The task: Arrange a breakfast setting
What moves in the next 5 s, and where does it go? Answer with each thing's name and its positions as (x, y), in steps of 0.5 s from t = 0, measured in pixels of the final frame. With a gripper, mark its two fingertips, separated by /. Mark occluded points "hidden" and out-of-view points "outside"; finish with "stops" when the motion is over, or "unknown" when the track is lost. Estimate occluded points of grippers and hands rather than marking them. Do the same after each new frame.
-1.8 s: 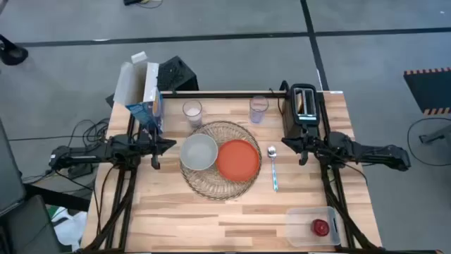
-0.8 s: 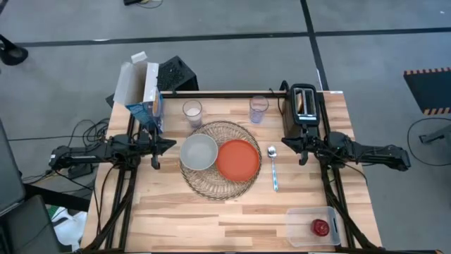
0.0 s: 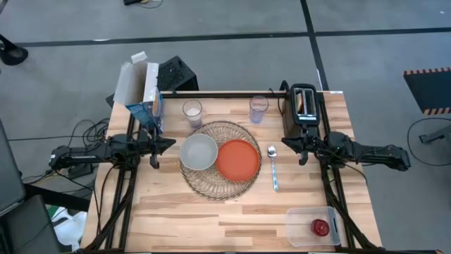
blue cereal box: (142, 97) (142, 97) (142, 97) (142, 97) (142, 97) (142, 97) (143, 97) (147, 97) (149, 97) (148, 83) (151, 62)
robot's left gripper: (176, 142)/(176, 142) (169, 142)/(169, 142) (172, 133)/(172, 133) (170, 106)/(170, 106) (146, 84)/(154, 89) (139, 94)/(150, 100) (142, 103)/(151, 110) (151, 110)/(152, 112) (147, 108)/(147, 108) (144, 100)/(144, 100) (139, 77)/(139, 77)

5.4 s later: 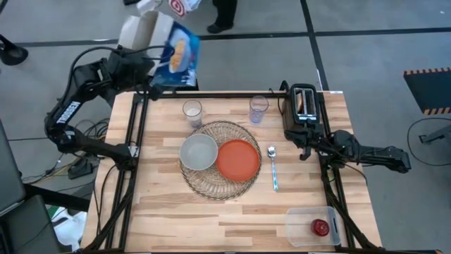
blue cereal box: (166, 52) (199, 63) (223, 77) (239, 94) (250, 111) (257, 122) (258, 123) (260, 123) (262, 122) (260, 121) (264, 121)
robot's left gripper: (156, 70)/(156, 70) (184, 79)/(184, 79) (202, 91)/(202, 91) (214, 108)/(214, 108) (223, 121)/(223, 121) (226, 128)/(226, 128) (227, 133)/(227, 133) (229, 127)/(229, 128) (232, 124)/(232, 124) (232, 122)/(232, 122) (238, 123)/(238, 123)
robot's right gripper: (285, 132)/(286, 129) (285, 135)/(285, 124) (284, 137)/(285, 124) (285, 134)/(287, 120) (287, 138)/(286, 122) (289, 141)/(285, 123) (292, 142)/(287, 123) (297, 151)/(290, 131) (296, 149)/(287, 130) (293, 141)/(285, 125) (291, 138)/(284, 122)

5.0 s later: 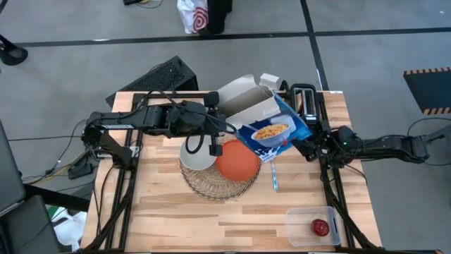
blue cereal box: (264, 121) (262, 120) (257, 126) (246, 133) (246, 140) (243, 141) (241, 143) (238, 144) (232, 143) (226, 141) (223, 140)
robot's left gripper: (238, 123)/(238, 123) (238, 125)/(238, 125) (220, 123)/(221, 131) (188, 114)/(191, 124) (185, 135)/(188, 144) (183, 151)/(186, 159) (183, 157)/(187, 165) stops
robot's right gripper: (291, 138)/(284, 122) (285, 136)/(281, 122) (281, 138)/(278, 124) (274, 141)/(271, 127) (270, 143)/(267, 129) (267, 141)/(266, 128) (266, 144)/(264, 131) (265, 145)/(264, 132) (257, 142)/(256, 130) (253, 140)/(253, 127) (249, 138)/(249, 125)

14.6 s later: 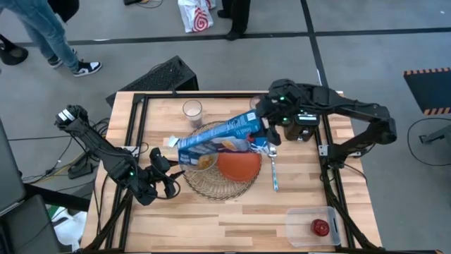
blue cereal box: (222, 139) (225, 144) (226, 144) (227, 143) (232, 138) (238, 131) (242, 128) (239, 137) (236, 144) (228, 135) (220, 129)
robot's left gripper: (181, 162)/(185, 170) (183, 163)/(186, 170) (183, 160)/(186, 167) (184, 163)/(187, 170) (184, 160)/(190, 171) (183, 154)/(192, 169) (183, 148)/(194, 162) (198, 146)/(207, 162) (218, 148)/(222, 168) (219, 137)/(225, 156) (219, 134)/(224, 147)
robot's right gripper: (250, 136)/(248, 122) (253, 141)/(250, 127) (257, 143)/(254, 130) (255, 144)/(253, 131) (264, 134)/(263, 121) (268, 131)/(266, 117) (270, 131)/(267, 117) (276, 139)/(270, 124) (277, 145)/(269, 130) (264, 141)/(259, 126) (252, 143)/(246, 127)

